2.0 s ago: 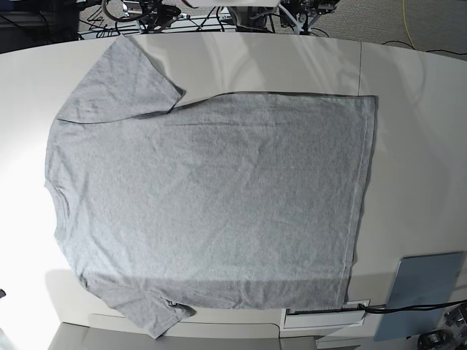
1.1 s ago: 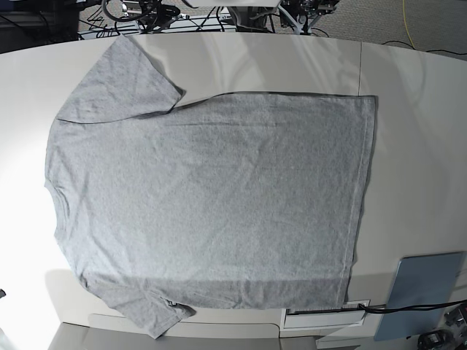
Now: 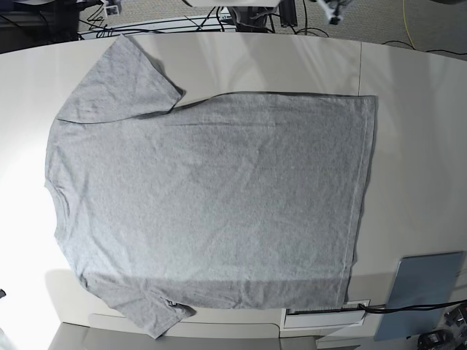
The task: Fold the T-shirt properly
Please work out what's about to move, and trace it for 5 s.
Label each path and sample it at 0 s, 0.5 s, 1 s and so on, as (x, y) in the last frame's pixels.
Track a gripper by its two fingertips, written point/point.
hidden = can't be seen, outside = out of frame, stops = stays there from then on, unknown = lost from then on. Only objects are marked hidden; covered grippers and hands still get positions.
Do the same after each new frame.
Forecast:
robot's left gripper: (320, 3)/(309, 1) (358, 6)/(346, 3) (369, 90)/(358, 79) (362, 114)/(353, 99) (359, 110)/(351, 95) (367, 127)/(358, 112) (358, 114)/(358, 112) stops
robot's right gripper: outside (110, 3)/(103, 5) (56, 68)/(47, 72) (48, 77)/(40, 81) (48, 76)/(40, 81) (48, 76)/(40, 81) (43, 81)/(35, 85) (69, 83)/(63, 90) (92, 68)/(87, 77) (95, 63)/(83, 84) (86, 63)/(77, 86)

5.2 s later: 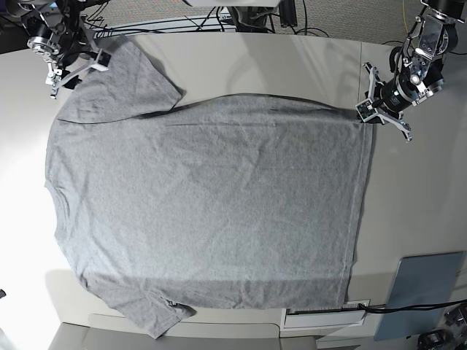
grey T-shirt: (202, 198) (202, 199) (203, 199) (203, 200) (203, 190) (201, 167) (200, 160) (201, 157) (201, 168) (203, 177) (204, 182)
robot's left gripper: (358, 115)/(357, 113) (358, 115)/(357, 113) (357, 115)/(356, 113) (357, 115)/(356, 113) (357, 113)/(356, 112) (358, 80)/(357, 78) (369, 58)/(368, 56) (377, 67)/(376, 65) (379, 101)/(377, 99) (385, 118)/(384, 116) (390, 123)/(389, 121)
robot's right gripper: (85, 58)/(76, 80) (85, 62)/(77, 84) (98, 79)/(92, 100) (101, 86)/(96, 104) (99, 82)/(99, 83) (91, 57)/(90, 59) (79, 37)/(79, 38) (68, 55)/(67, 57) (75, 100)/(74, 102) (76, 127)/(75, 129) (90, 140)/(89, 142)

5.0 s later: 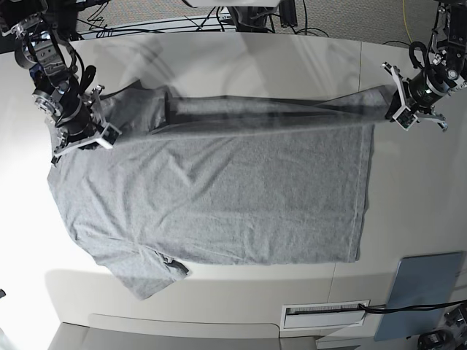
grey T-shirt: (204, 182) (204, 184) (204, 185) (203, 187) (203, 188) (203, 188) (203, 188) (203, 188) (203, 188) (203, 178) (204, 141)
robot's left gripper: (390, 123)/(389, 121) (389, 138)/(388, 137) (386, 152)/(384, 151) (372, 157)/(371, 156) (376, 163)/(375, 162) (382, 166)/(371, 155) (398, 161)/(398, 160) (377, 153)/(377, 153) (361, 142)/(360, 142) (361, 121)/(360, 121) (371, 80)/(371, 80)
robot's right gripper: (90, 140)/(89, 142) (89, 148)/(88, 149) (84, 151)/(83, 153) (78, 153)/(77, 155) (82, 155)/(81, 156) (86, 155)/(77, 167) (77, 161)/(76, 162) (67, 136)/(67, 136) (77, 123)/(77, 123) (79, 111)/(79, 112) (53, 68)/(52, 69)

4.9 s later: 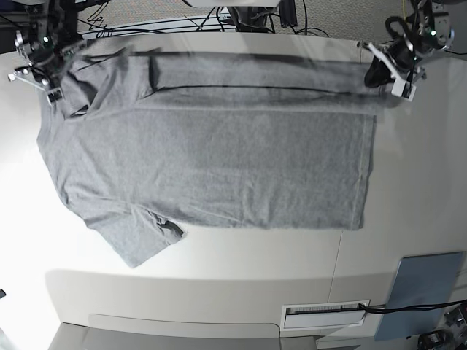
grey T-shirt: (203, 143) (207, 133) (206, 131) (205, 127) stops
robot's left gripper: (370, 87)/(369, 87) (371, 68)/(371, 68) (371, 68)/(370, 68) (367, 61)/(367, 60) (374, 75)/(374, 75) (414, 155)/(394, 149) (387, 195)/(369, 192) (377, 209)/(360, 210) (356, 204)/(351, 203) (351, 201)/(350, 200) (351, 201)/(350, 200)
robot's right gripper: (57, 74)/(57, 74) (53, 64)/(53, 64) (61, 69)/(60, 69) (56, 59)/(56, 59) (30, 88)/(30, 88) (44, 133)/(25, 135) (77, 188)/(59, 191) (75, 194)/(56, 196) (73, 205)/(54, 208) (86, 214)/(69, 217) (114, 213)/(97, 218)

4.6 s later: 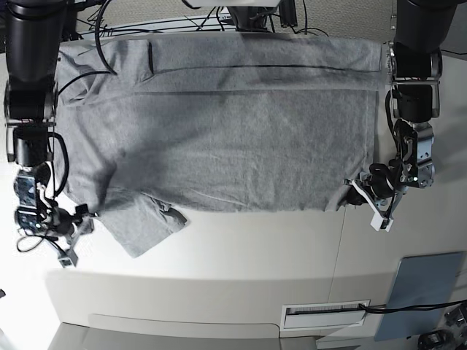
grey T-shirt: (203, 125) (203, 125) (204, 125) (202, 127) (200, 127) (201, 119) (204, 106) (206, 95) (206, 92) (206, 90) (206, 87)
robot's left gripper: (351, 201)/(350, 200) (351, 201)/(350, 200) (351, 200)/(350, 200) (351, 201)/(350, 200) (353, 210)/(352, 210) (369, 201)/(368, 200) (379, 166)/(377, 166) (377, 138)/(375, 138) (376, 125)/(375, 125) (376, 123)/(375, 123) (379, 126)/(378, 126)
robot's right gripper: (90, 218)/(73, 221) (113, 215)/(96, 220) (109, 212)/(92, 214) (103, 208)/(101, 208) (88, 221)/(87, 221) (73, 199)/(71, 199) (58, 167)/(57, 167) (57, 126)/(56, 126) (59, 96)/(58, 96) (61, 84)/(60, 85) (57, 82)/(56, 82)

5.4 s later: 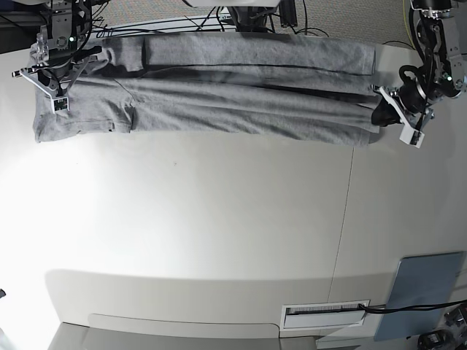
grey T-shirt: (205, 85) (205, 85) (204, 85) (204, 85) (205, 85) (221, 88) (235, 91) (216, 90) (193, 88) (188, 87) (188, 87)
robot's left gripper: (378, 127)/(376, 126) (375, 118)/(374, 117) (382, 115)/(370, 111) (378, 106)/(368, 102) (362, 97)/(354, 96) (381, 116)/(379, 115) (390, 126)/(388, 126) (282, 107)/(280, 106) (218, 100)/(215, 99) (196, 117)/(180, 100) (254, 103)/(238, 88)
robot's right gripper: (54, 77)/(52, 77) (53, 73)/(51, 74) (67, 76)/(56, 79) (74, 101)/(62, 103) (74, 100)/(62, 103) (75, 110)/(63, 112) (74, 124)/(62, 126) stops

